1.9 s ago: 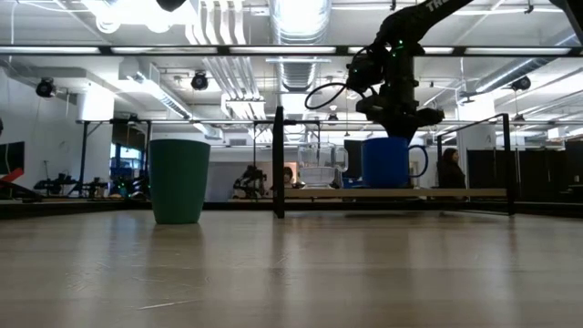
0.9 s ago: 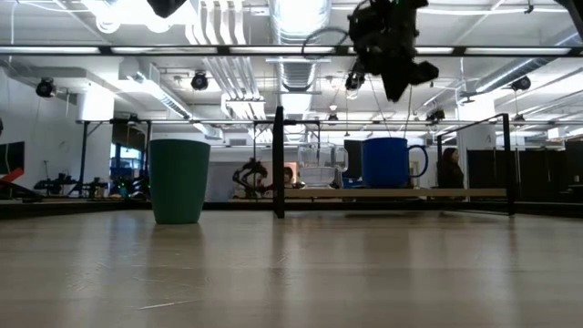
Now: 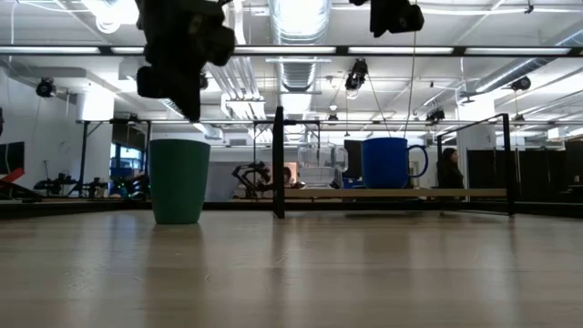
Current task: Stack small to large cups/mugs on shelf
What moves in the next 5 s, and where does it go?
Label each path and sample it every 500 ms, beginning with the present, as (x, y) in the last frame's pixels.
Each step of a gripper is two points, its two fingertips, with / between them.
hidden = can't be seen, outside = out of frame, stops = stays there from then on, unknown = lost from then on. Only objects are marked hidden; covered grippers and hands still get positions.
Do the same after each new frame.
green cup: (179, 180) (174, 180) (169, 181) (169, 181) (169, 181) (169, 181) (176, 175) (210, 145) (243, 114) (312, 108) (363, 113)
robot's left gripper: (194, 117)/(194, 117) (193, 141)/(193, 141) (200, 128)/(200, 128) (198, 134)/(201, 131) (182, 134)/(187, 131) (172, 143)/(177, 140) (170, 159)/(174, 158) (180, 147)/(180, 147) (238, 87)/(238, 87) (304, 82)/(304, 82) (357, 88)/(357, 88)
robot's right gripper: (375, 33)/(377, 36) (375, 40)/(377, 42) (375, 39)/(377, 42) (375, 39)/(377, 42) (375, 38)/(377, 41) (375, 38)/(377, 41) (375, 38)/(377, 41) (376, 38)/(377, 41) (384, 23)/(385, 26) outside outside

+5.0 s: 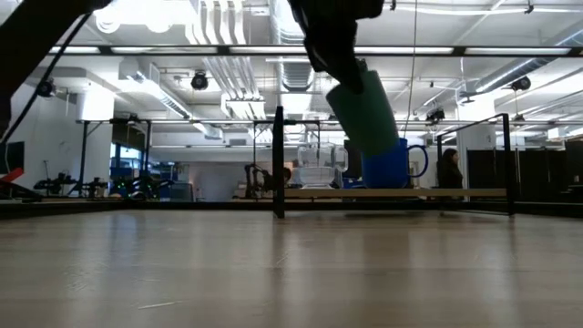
green cup: (363, 113) (364, 149) (363, 177) (365, 178) (365, 179) (373, 180) stops
robot's left gripper: (357, 88)/(357, 88) (358, 134)/(358, 134) (358, 152)/(358, 152) (359, 156)/(359, 156) (363, 158)/(363, 157) (372, 151)/(372, 151) (373, 150)/(373, 149) (372, 102)/(373, 100) outside outside outside
robot's right gripper: outside outside outside outside outside outside outside outside outside (405, 57)/(409, 66) (377, 93)/(382, 101)

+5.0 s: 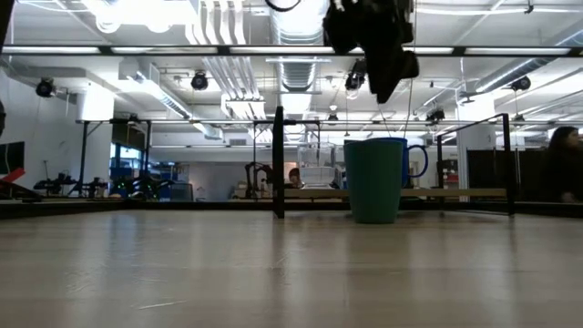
green cup: (373, 180) (373, 180) (373, 180) (373, 180) (373, 180) (373, 180) (382, 180) (409, 159) (444, 109) (452, 100) (453, 115)
robot's right gripper: (377, 93)/(382, 101) (363, 124)/(369, 130) (363, 133)/(369, 138) (364, 133)/(370, 138) (363, 134)/(369, 139) (370, 152)/(376, 156) (374, 156)/(375, 157) (401, 128)/(401, 128) (446, 83)/(446, 83) (441, 80)/(441, 80) (445, 98)/(445, 98)

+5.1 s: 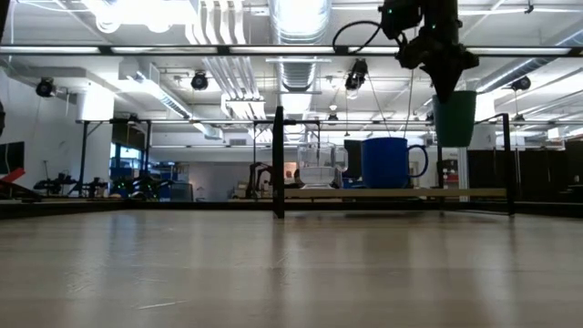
green cup: (454, 118) (441, 141) (436, 151) (436, 155) (436, 160) stops
robot's right gripper: (444, 103)/(444, 103) (432, 127)/(432, 127) (425, 136)/(425, 136) (424, 142)/(424, 142) (432, 150)/(432, 150) (423, 146)/(426, 146) (422, 145)/(428, 145) (431, 120)/(437, 121) (438, 70)/(443, 73) (438, 27)/(442, 33) outside/(414, 7)

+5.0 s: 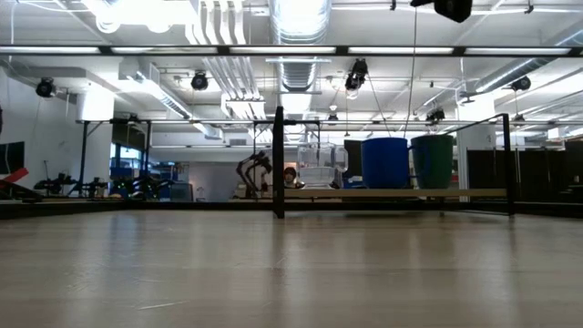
robot's left gripper: outside outside outside outside (162, 0)/outside (134, 29)/(132, 23) (135, 52)/(133, 46) (140, 69)/(137, 64) (137, 79)/(134, 74) (138, 87)/(135, 83) (138, 88)/(135, 84)
robot's right gripper: outside/(413, 5) outside outside/(422, 6) outside/(440, 10) (453, 13)/(449, 23) (467, 23)/(462, 33) (471, 30)/(465, 39) (468, 34)/(463, 43) (467, 45)/(461, 54) stops

